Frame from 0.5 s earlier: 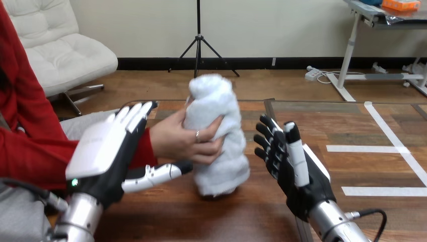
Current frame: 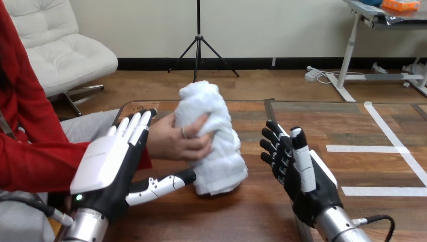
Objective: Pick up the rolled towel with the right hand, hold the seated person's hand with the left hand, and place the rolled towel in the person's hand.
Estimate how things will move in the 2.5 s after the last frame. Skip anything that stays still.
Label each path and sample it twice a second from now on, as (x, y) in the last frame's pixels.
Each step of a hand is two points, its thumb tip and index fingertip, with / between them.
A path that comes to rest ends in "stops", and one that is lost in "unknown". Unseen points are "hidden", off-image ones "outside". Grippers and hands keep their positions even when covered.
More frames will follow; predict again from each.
rolled white towel: (211, 138) (206, 136) (201, 140) (197, 141) stops
left robot hand: (195, 174)/(155, 111) (195, 175)/(154, 116) (187, 171)/(152, 116) (169, 178)/(148, 122) (148, 187)/(149, 131) (145, 195)/(156, 144)
right robot hand: (297, 130)/(268, 122) (310, 134)/(275, 125) (325, 142)/(280, 132) (338, 149)/(286, 133) (342, 154)/(285, 133) (336, 162)/(280, 134)
person's hand: (180, 107)/(207, 115) (173, 109)/(201, 106) (167, 110)/(189, 105) (162, 113)/(183, 109) (160, 114)/(180, 108) (157, 116)/(175, 105)

